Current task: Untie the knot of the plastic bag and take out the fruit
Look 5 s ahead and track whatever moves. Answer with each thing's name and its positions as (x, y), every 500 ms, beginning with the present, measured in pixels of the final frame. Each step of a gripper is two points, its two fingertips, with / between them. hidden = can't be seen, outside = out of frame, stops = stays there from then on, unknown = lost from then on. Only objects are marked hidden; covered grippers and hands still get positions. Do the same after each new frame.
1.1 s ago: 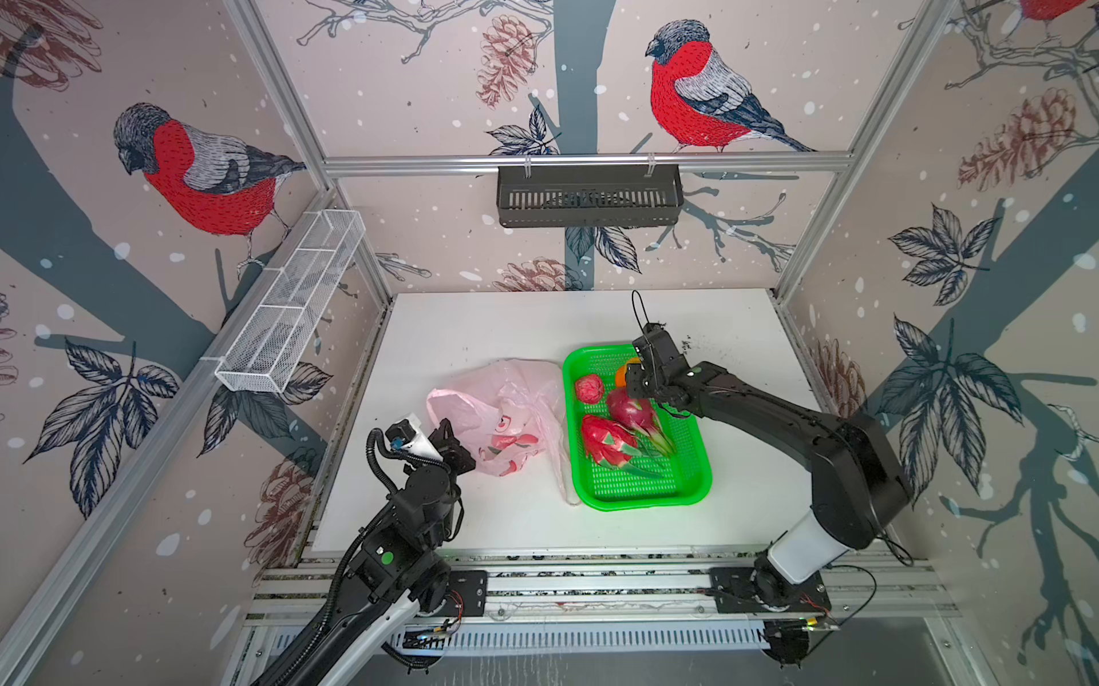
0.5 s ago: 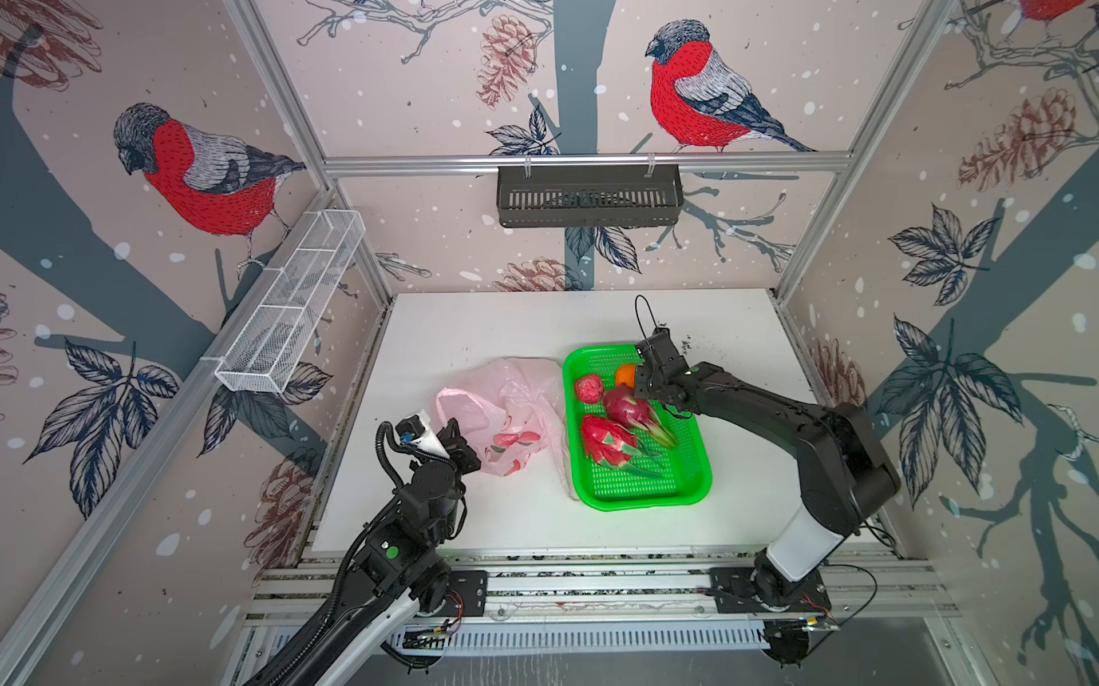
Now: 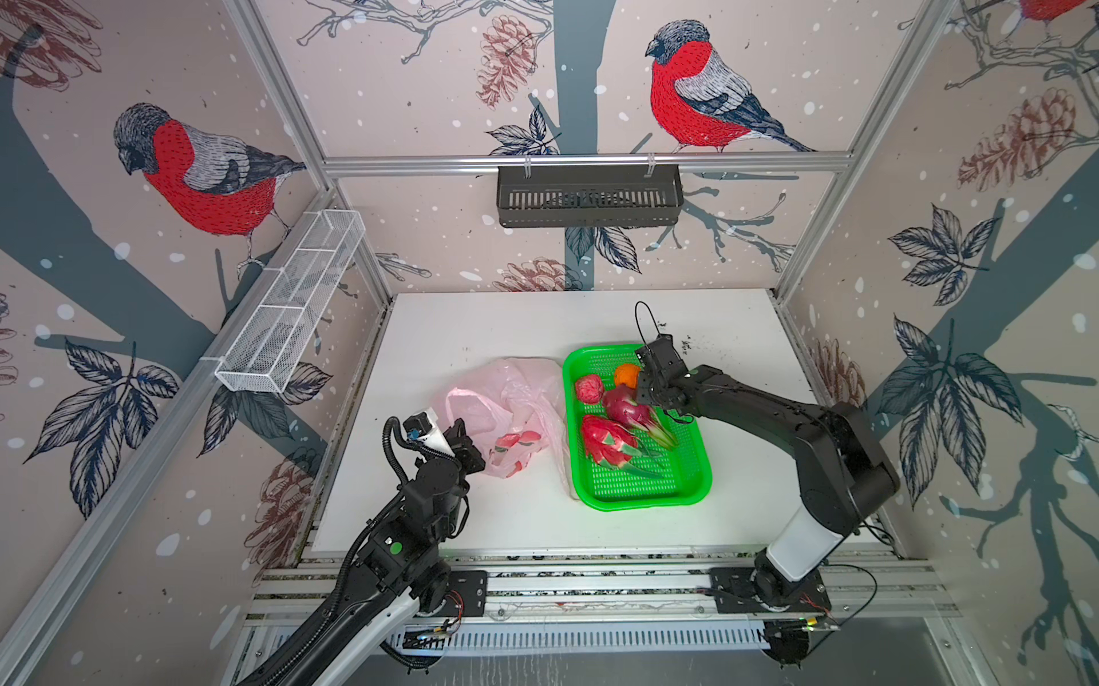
robot's left gripper: (460, 421)/(462, 420) (459, 421)/(461, 420) (459, 423)/(461, 422) (460, 424)/(462, 424) (466, 419)/(468, 418) (480, 392)/(481, 392) (469, 397)/(494, 390) (461, 423)/(492, 414) (439, 406)/(481, 397) (423, 371)/(473, 359) (394, 356)/(440, 339)
robot's right gripper: (641, 387)/(663, 390) (638, 387)/(669, 391) (636, 386)/(670, 390) (637, 382)/(673, 387) (642, 374)/(680, 380) (645, 375)/(684, 383) (652, 372)/(692, 381) (653, 376)/(696, 385) (660, 372)/(703, 379) (696, 364)/(740, 375) (721, 360)/(765, 373)

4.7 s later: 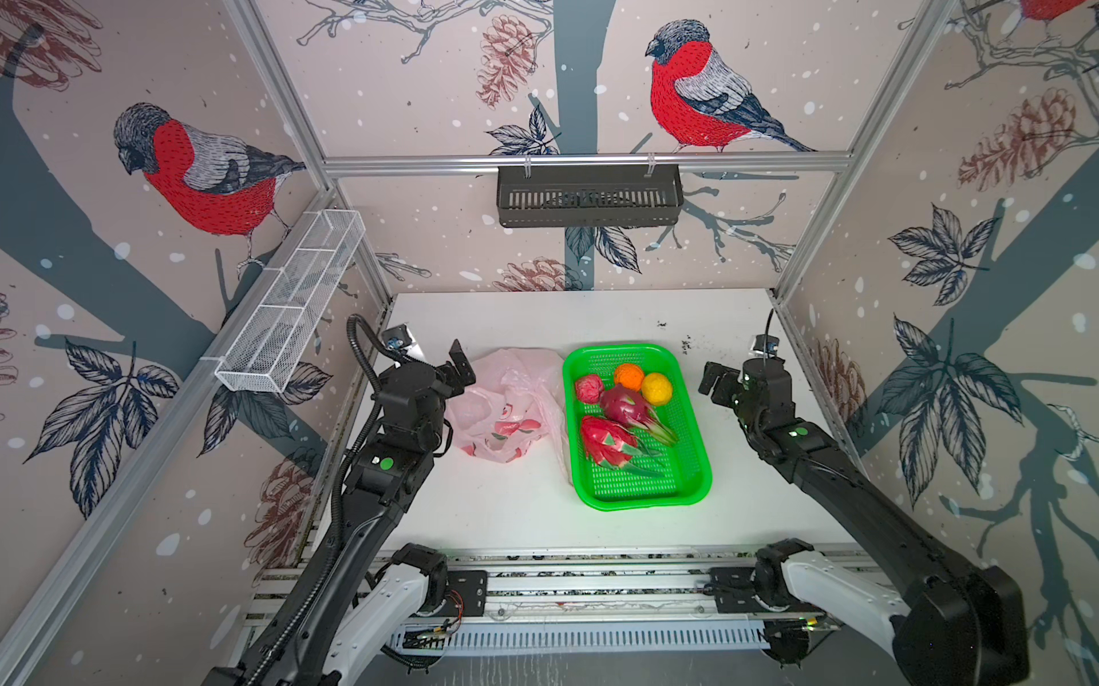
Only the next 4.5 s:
robot's left gripper: (407, 358)/(457, 343) (383, 369)/(427, 349) (391, 398)/(433, 379) (396, 407)/(440, 392) (399, 397)/(442, 384) (412, 391)/(456, 384) (420, 397)/(463, 393) (421, 384)/(464, 380) stops
robot's right gripper: (707, 365)/(751, 378) (730, 362)/(774, 376) (732, 371)/(776, 384) (742, 378)/(787, 391) (739, 380)/(783, 392) (734, 385)/(778, 396) (732, 384)/(776, 394) (727, 378)/(771, 386) stops

